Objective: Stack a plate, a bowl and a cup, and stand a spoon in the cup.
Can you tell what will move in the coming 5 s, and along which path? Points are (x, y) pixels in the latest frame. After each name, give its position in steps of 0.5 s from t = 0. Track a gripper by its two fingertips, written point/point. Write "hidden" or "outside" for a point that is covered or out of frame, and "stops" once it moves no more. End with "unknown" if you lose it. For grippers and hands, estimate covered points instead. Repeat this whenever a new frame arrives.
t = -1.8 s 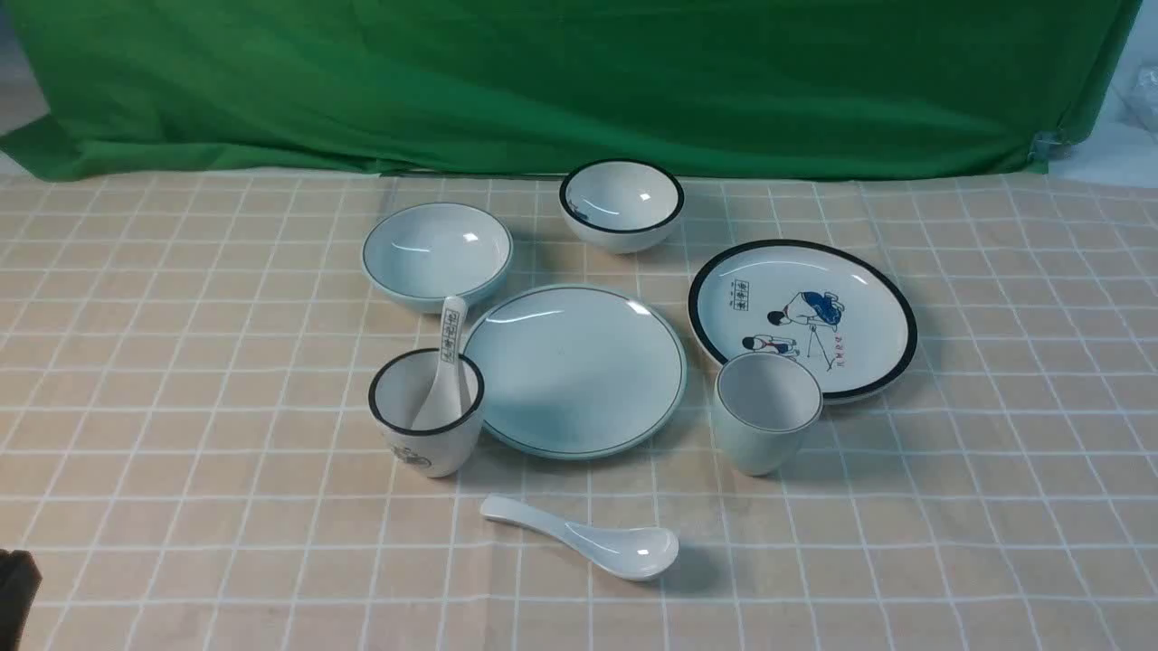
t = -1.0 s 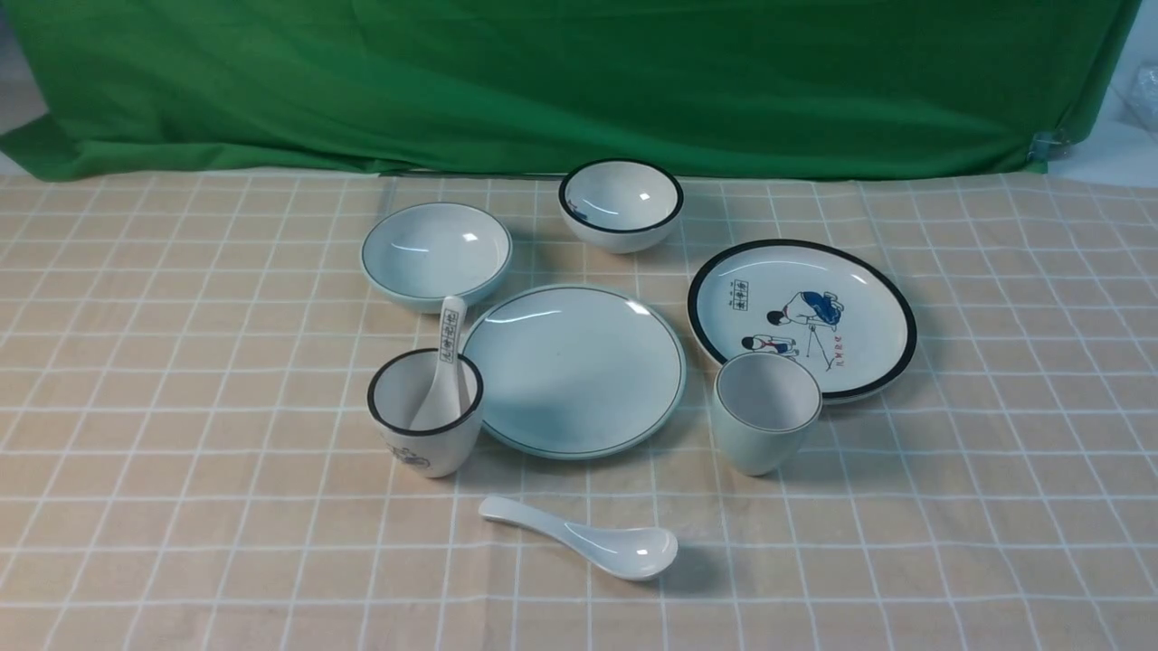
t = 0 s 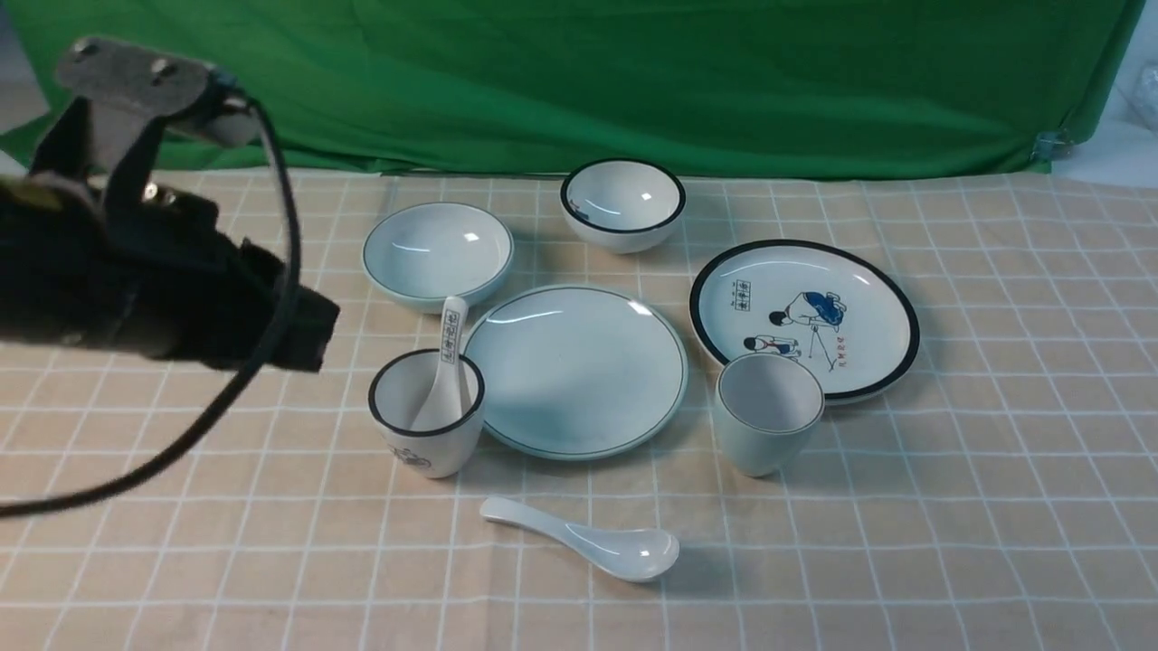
pale blue bowl: (436, 257) (436, 257) (423, 267) (418, 272) (432, 266) (432, 251) (413, 223) (490, 271) (592, 338) (592, 344) (595, 347)
robot's left gripper: (320, 309)/(323, 311) (378, 251)/(388, 272) (400, 242)/(398, 287) (408, 268)/(405, 302) (406, 229)/(405, 268) (402, 275)/(394, 319) (412, 287)/(412, 291) (619, 279)/(620, 285) (596, 386)/(597, 391) (591, 400)/(595, 424) (620, 356)/(631, 383)
robot's right gripper: outside outside outside outside outside (1156, 554)/outside (1156, 562)/outside outside outside outside (1052, 516)/(1093, 487)

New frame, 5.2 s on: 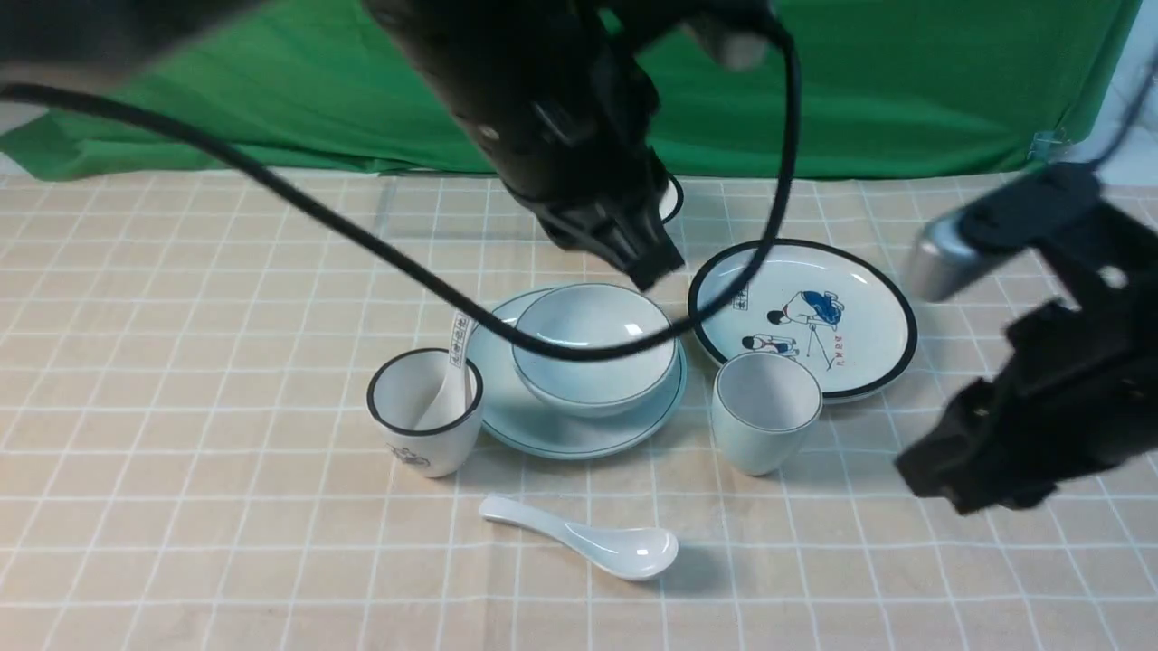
pale blue cup: (767, 412) (766, 412) (722, 392) (651, 358) (608, 338) hidden hidden (597, 336) stops
plain white ceramic spoon: (584, 539) (584, 539) (584, 539) (584, 539) (584, 539) (584, 539) (584, 539) (584, 539) (593, 537) (625, 422) (626, 261)
robot's left gripper: (631, 242)/(632, 245) (383, 353)/(383, 353) (348, 472)/(349, 472) (345, 449)/(345, 450) (345, 449)/(345, 450) (326, 435)/(326, 435) (283, 450)/(283, 450) (283, 451)/(284, 451) (283, 450)/(283, 451) (281, 443)/(281, 444) (280, 440)/(280, 441)
robot's right gripper: (902, 469)/(936, 442) (710, 438)/(741, 409) (696, 380)/(705, 372) (571, 373)/(580, 366) (559, 378)/(590, 349) (554, 327)/(588, 294) (513, 556)/(534, 507) (514, 528)/(534, 485) (521, 539)/(534, 512) (577, 394)/(592, 374) (599, 155)/(623, 148)

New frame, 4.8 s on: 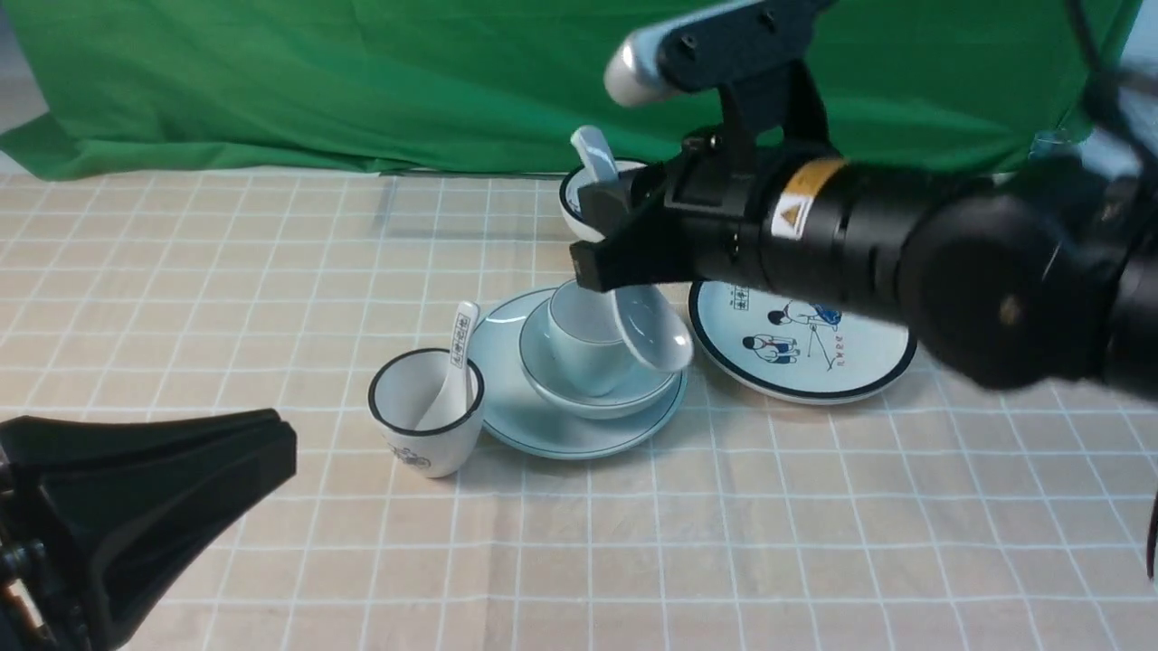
plain white ceramic spoon: (631, 259) (618, 264) (604, 270) (592, 275) stops
robot's left gripper: (281, 443)/(281, 443) (279, 438)/(279, 439) (278, 438)/(278, 438) (271, 422)/(271, 422) (253, 405)/(254, 405) (273, 451)/(274, 452) (275, 455)/(276, 456) (276, 458)/(277, 459) (276, 458)/(277, 459) (75, 366)/(76, 367) outside
robot's right gripper: (590, 198)/(613, 188) (576, 151)/(598, 145) (564, 236)/(591, 230) (583, 194)/(632, 178) (906, 387)/(919, 379) (1002, 438)/(1016, 430) outside outside outside stops

